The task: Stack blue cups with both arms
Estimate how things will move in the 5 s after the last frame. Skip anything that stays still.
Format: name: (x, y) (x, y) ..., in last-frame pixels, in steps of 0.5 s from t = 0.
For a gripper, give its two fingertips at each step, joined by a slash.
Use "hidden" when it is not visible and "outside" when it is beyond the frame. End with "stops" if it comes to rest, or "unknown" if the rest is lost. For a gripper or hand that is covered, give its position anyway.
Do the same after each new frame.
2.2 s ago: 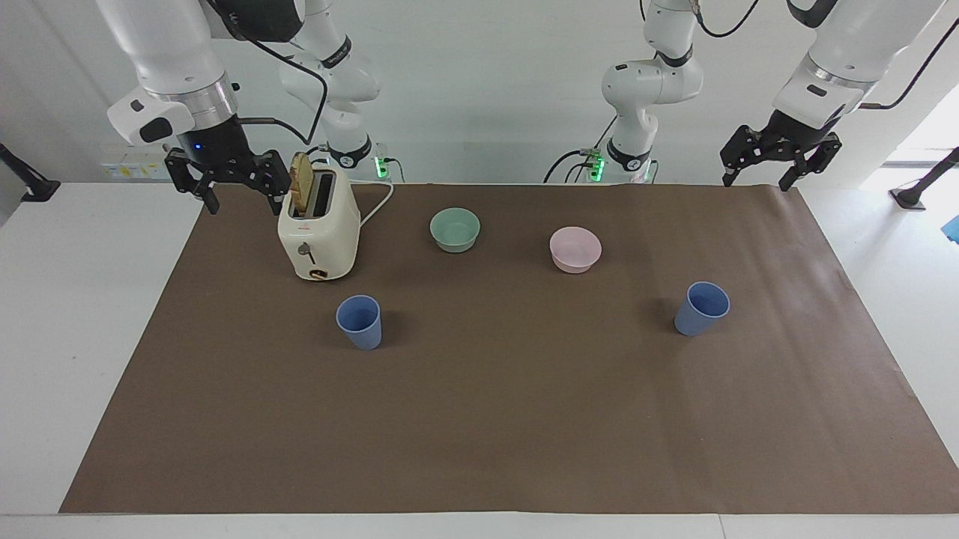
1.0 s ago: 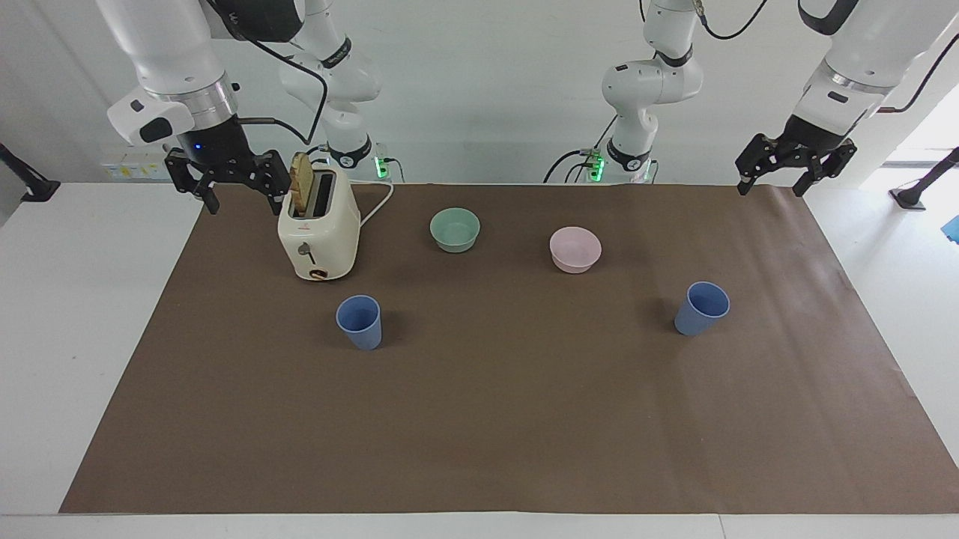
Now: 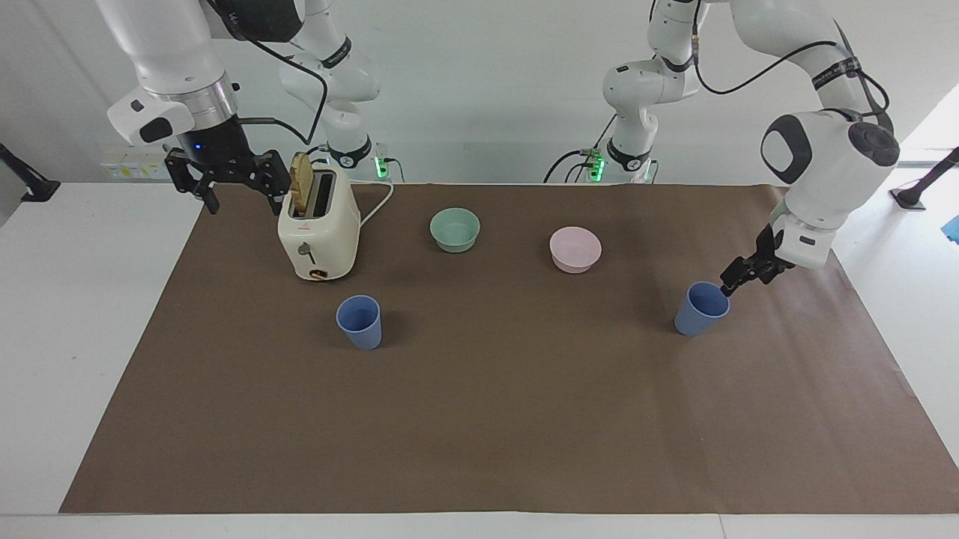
blue cup: (701, 308) (701, 308) (705, 310) (706, 301) (652, 291) (561, 294) (519, 313) stops
robot's left gripper: (722, 300)/(756, 287) (710, 303)/(742, 290) (721, 302)/(724, 300) (739, 292)/(740, 291) (660, 277)/(662, 276) (572, 289)/(573, 289) (537, 308)/(539, 307) (534, 308)/(535, 307) (525, 310)/(549, 304) (594, 295)/(636, 285) (657, 258)/(705, 255)
robot's right gripper: (217, 210)/(276, 211) (217, 210)/(276, 211) (217, 210)/(276, 211) (217, 210)/(276, 211) (217, 210)/(276, 211) (217, 210)/(276, 211) (217, 210)/(276, 211) (217, 210)/(276, 211) (217, 210)/(276, 211) (231, 229)/(287, 229) (263, 279)/(313, 277)

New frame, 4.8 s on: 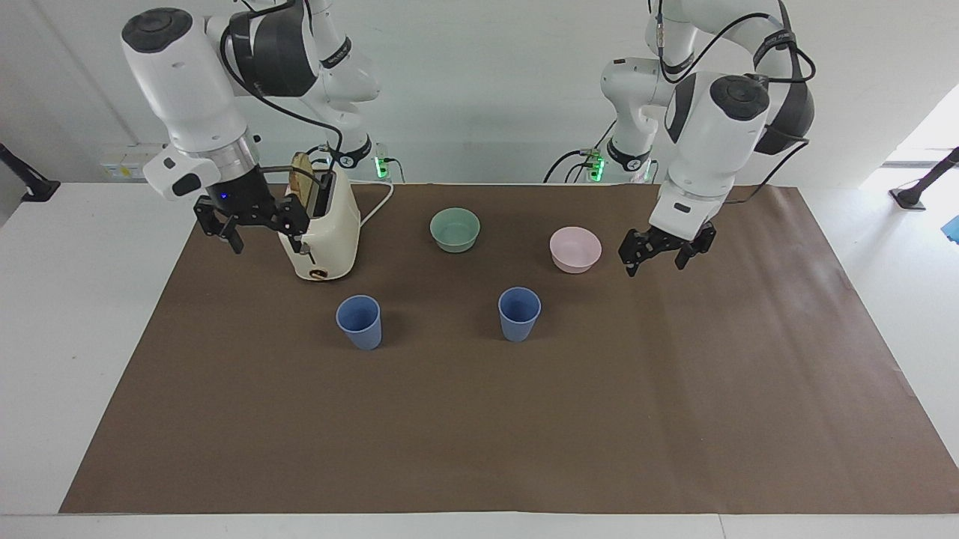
blue cup: (360, 322) (360, 322) (360, 322) (360, 322) (359, 322) (382, 308) (457, 286) (510, 272) (521, 271) (521, 281) (520, 291)
robot's left gripper: (645, 268)/(691, 262) (684, 240)/(734, 241) (720, 200)/(774, 201) (723, 193)/(778, 194) (728, 182)/(782, 183) stops
robot's right gripper: (249, 261)/(302, 260) (290, 304)/(339, 301) (307, 315)/(352, 311) (316, 320)/(353, 316) (337, 322)/(340, 322) (349, 312)/(352, 311) (437, 282)/(440, 282) (485, 272)/(488, 271) (501, 274)/(504, 273) (498, 281)/(501, 281) (496, 291)/(499, 290)

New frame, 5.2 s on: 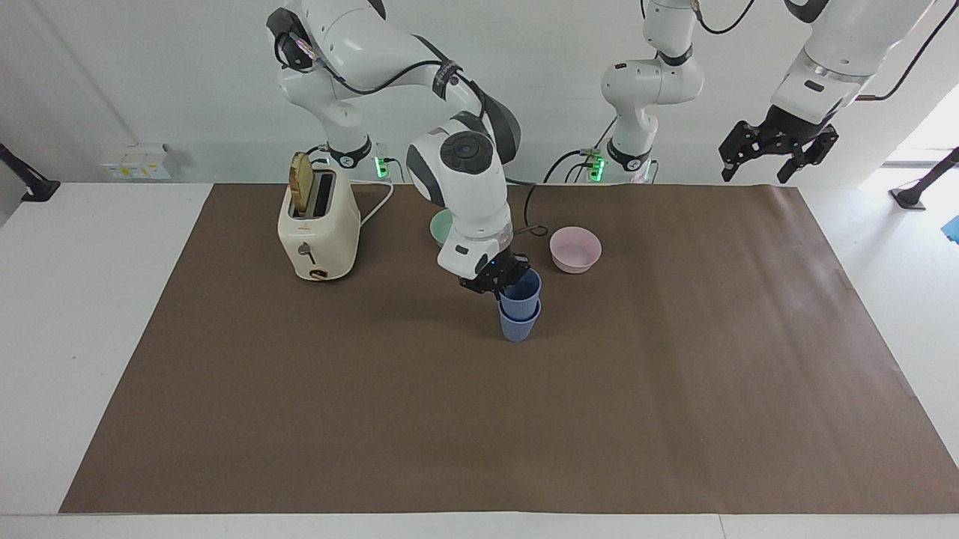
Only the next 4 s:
robot's right gripper: (497, 297)/(500, 296) (494, 299)/(497, 299) (490, 302)/(501, 299) (471, 302)/(500, 296) (392, 278)/(444, 271) (327, 261)/(382, 260) (265, 227)/(322, 229) (202, 226)/(261, 230) (195, 205)/(256, 210)

